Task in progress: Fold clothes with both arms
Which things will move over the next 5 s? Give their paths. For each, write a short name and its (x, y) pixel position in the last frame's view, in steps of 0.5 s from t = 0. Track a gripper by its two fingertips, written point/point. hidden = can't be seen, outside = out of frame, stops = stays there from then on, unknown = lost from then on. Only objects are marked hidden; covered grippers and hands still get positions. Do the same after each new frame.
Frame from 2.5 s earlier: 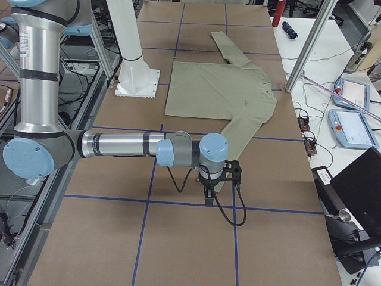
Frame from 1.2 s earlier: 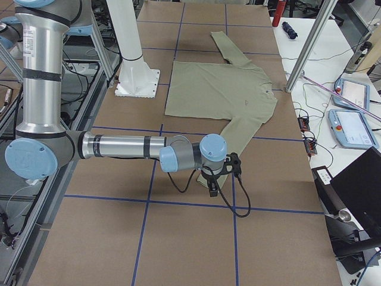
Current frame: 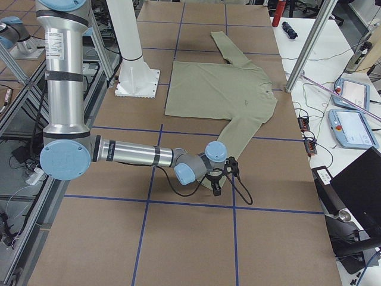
olive green long-sleeve shirt: (224, 97) (224, 97) (224, 97) (224, 97) (224, 97) (224, 97) (224, 95) (223, 93) (223, 91) stops
robot's right gripper: (211, 176)/(216, 192) (207, 177)/(212, 193) (206, 178)/(211, 194) (206, 180)/(210, 193) (207, 181)/(209, 190) (211, 179)/(211, 180) (220, 159)/(220, 159) (230, 117)/(230, 117) (235, 70)/(236, 71) (226, 60)/(226, 60) (220, 61)/(220, 62)

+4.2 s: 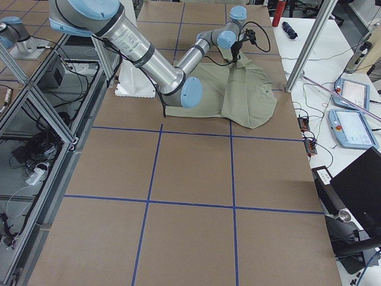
robot's left gripper: outside/(221, 1) outside/(221, 1) outside/(221, 1) outside/(221, 1) (224, 4)/(222, 9) (219, 19)/(220, 24) (215, 26)/(217, 31) (214, 29)/(216, 34) stops
robot's right gripper: (232, 60)/(232, 60) (222, 62)/(222, 62) (217, 58)/(217, 59) (211, 50)/(213, 58) (212, 54)/(213, 63) (217, 70)/(217, 79) (223, 91)/(226, 102) (224, 98)/(227, 109) stops

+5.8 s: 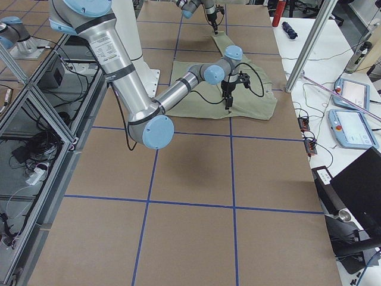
robot's left gripper: (215, 35)/(215, 35) (220, 35)/(220, 35) (232, 39)/(233, 39) (238, 46)/(238, 46) (228, 66)/(229, 67) (224, 84)/(225, 84) (215, 98)/(215, 98) (213, 95)/(215, 97) (211, 89)/(216, 93) (216, 79)/(221, 83) (236, 64)/(241, 70)
robot's right gripper: (224, 98)/(227, 109) (220, 103)/(222, 115) (217, 113)/(219, 126) (215, 120)/(217, 133) (215, 121)/(217, 134) (215, 121)/(217, 134) (215, 121)/(217, 134) (215, 119)/(217, 132) (215, 118)/(217, 131) (213, 110)/(214, 124) (211, 107)/(212, 120)

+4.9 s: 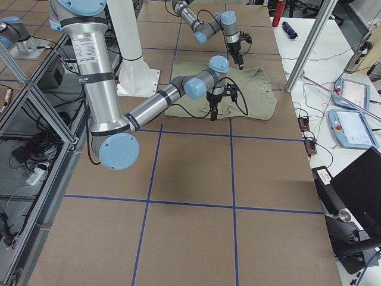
olive green long-sleeve shirt: (220, 92) (220, 92) (220, 92) (220, 92) (220, 92) (221, 92) (223, 90) (224, 88) (226, 87) stops
robot's left gripper: (233, 66)/(238, 71) (251, 58)/(256, 64) (256, 59)/(260, 65) (258, 63)/(261, 67) (258, 65)/(261, 68) (260, 67)/(260, 68) (260, 67)/(260, 67) (263, 61)/(263, 61) (264, 56)/(264, 56) (265, 52)/(266, 54) (260, 47)/(263, 52)

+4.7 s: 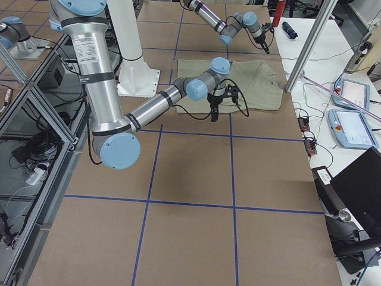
robot's left gripper: (265, 50)/(268, 54) (255, 46)/(258, 51) (234, 39)/(236, 43) (214, 39)/(215, 43) (211, 39)/(212, 43) (211, 39)/(212, 43) (211, 39)/(213, 43) (211, 39)/(213, 43) (211, 39)/(213, 43) (210, 41)/(212, 45) (192, 53)/(195, 58)
robot's right gripper: (212, 108)/(213, 121) (210, 104)/(210, 117) (195, 105)/(195, 118) (178, 101)/(177, 113) (175, 104)/(175, 115) (178, 106)/(177, 117) (180, 105)/(179, 115) (180, 106)/(179, 115) (180, 109)/(179, 111) (180, 108)/(180, 108) (180, 100)/(180, 101)

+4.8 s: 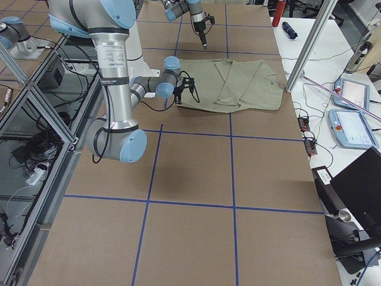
olive green long-sleeve shirt: (229, 85) (229, 85) (229, 85) (229, 85) (229, 85) (229, 85) (229, 85) (228, 84) (221, 85) (215, 86) (209, 86)
robot's left gripper: (201, 48)/(203, 52) (182, 58)/(185, 63) (179, 58)/(182, 64) (179, 58)/(182, 64) (179, 60)/(182, 64) (180, 62)/(181, 63) (180, 62)/(181, 62) (179, 58)/(179, 58) (169, 57)/(169, 57) (163, 50)/(162, 50) (161, 48)/(161, 49)
robot's right gripper: (180, 103)/(180, 103) (181, 99)/(181, 99) (182, 98)/(182, 99) (182, 98)/(182, 99) (182, 98)/(182, 99) (182, 98)/(182, 99) (182, 98)/(182, 99) (180, 100)/(180, 100) (167, 98)/(167, 99) (152, 94)/(152, 94) (156, 93)/(156, 93)

